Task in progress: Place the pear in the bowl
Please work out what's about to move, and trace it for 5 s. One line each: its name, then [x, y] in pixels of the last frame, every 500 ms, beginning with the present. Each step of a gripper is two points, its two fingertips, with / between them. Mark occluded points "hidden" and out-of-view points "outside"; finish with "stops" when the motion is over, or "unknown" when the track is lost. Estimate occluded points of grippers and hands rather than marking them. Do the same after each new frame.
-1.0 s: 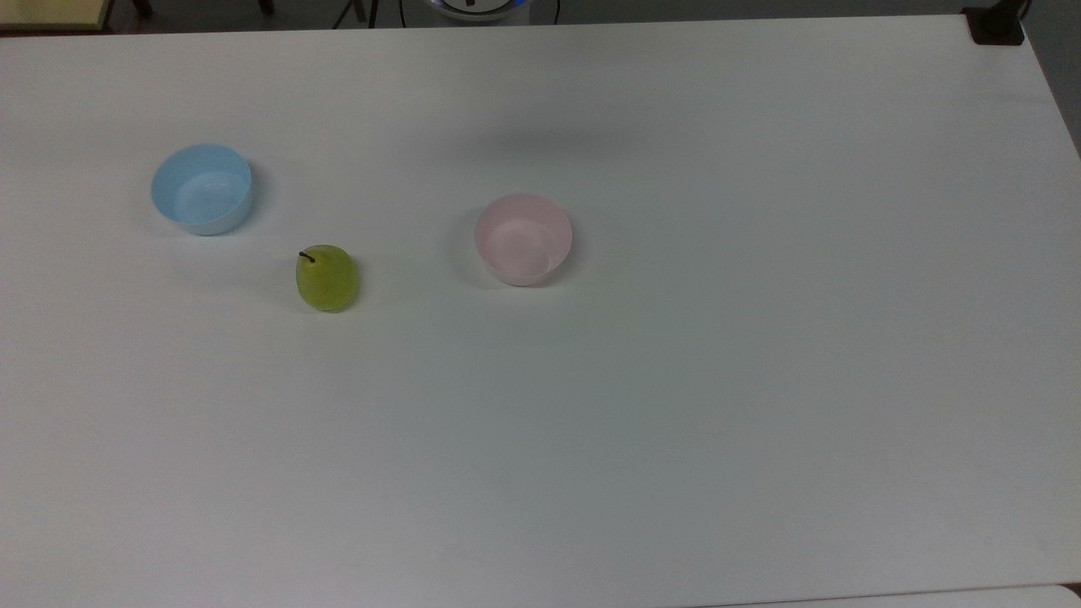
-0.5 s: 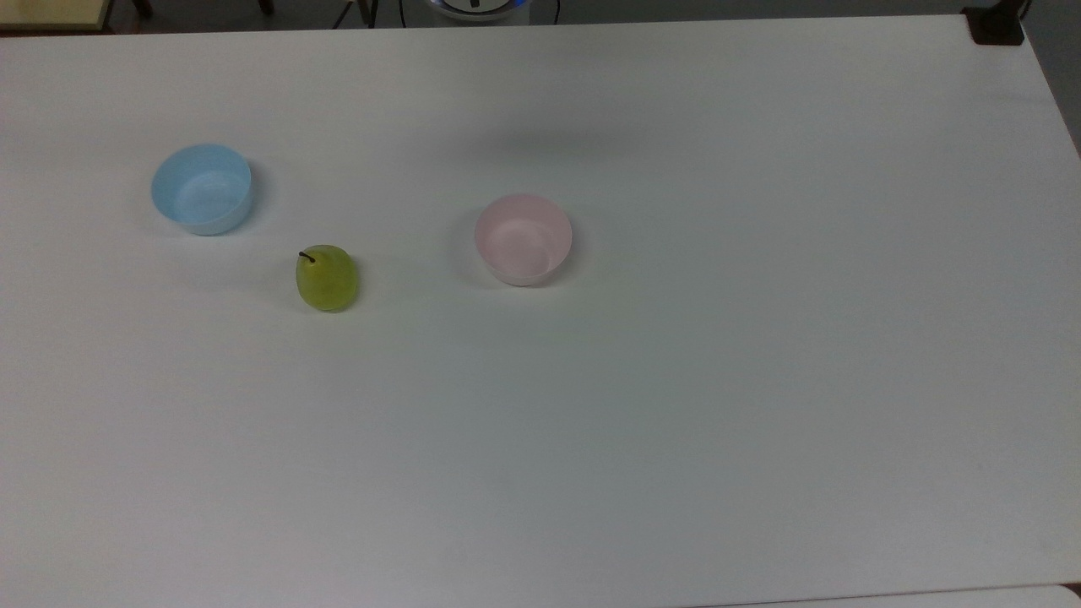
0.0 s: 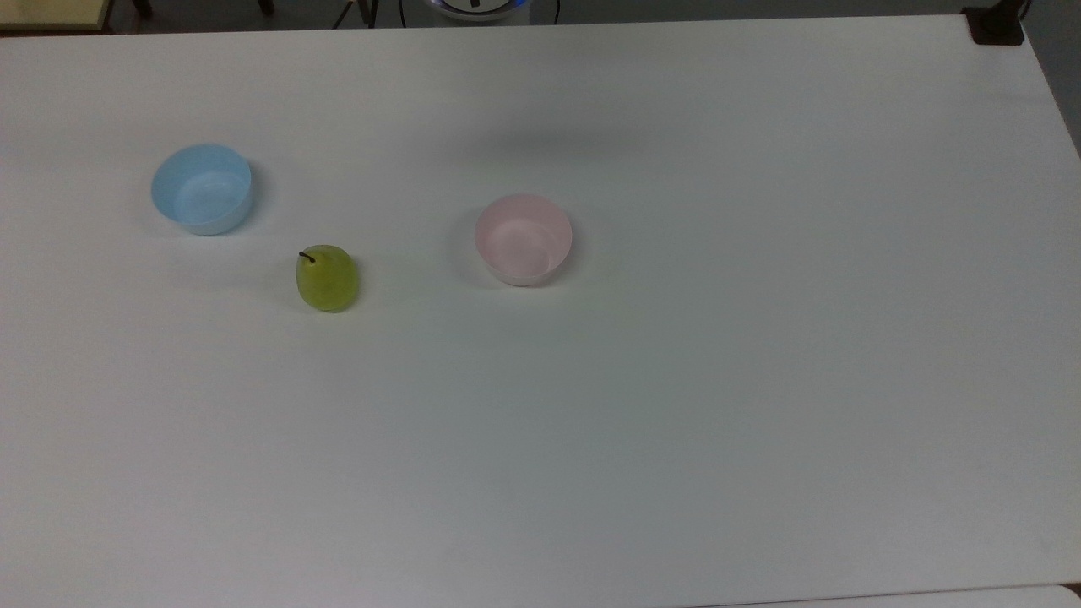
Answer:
green pear: [328, 279] [328, 279] [328, 279] [328, 279] [328, 279] [327, 279] [329, 275] [344, 254] [373, 209] [436, 154] [498, 140]
black two-finger gripper: [365, 22]/[475, 5] [365, 47]/[466, 18] [340, 91]/[436, 58] [284, 176]/[379, 153] [265, 254]/[355, 237] [281, 272]/[358, 256] [296, 279]/[354, 267] [312, 260]/[372, 247] [340, 214]/[404, 201] [403, 159]/[469, 147] [467, 145]/[530, 133]

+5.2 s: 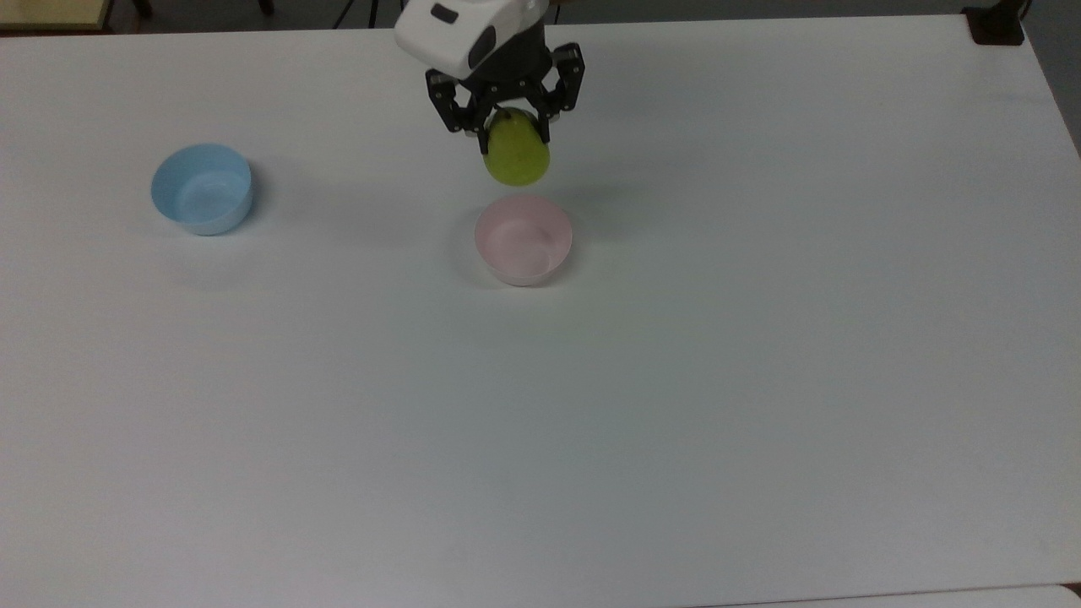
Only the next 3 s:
green pear: [515, 149] [526, 197] [529, 227] stops
black two-finger gripper: [485, 154]/[546, 142] [495, 200]/[554, 192] [502, 228]/[557, 222] [500, 236]/[552, 230] [489, 233]/[561, 228] [473, 198]/[559, 198] [446, 130]/[544, 135]

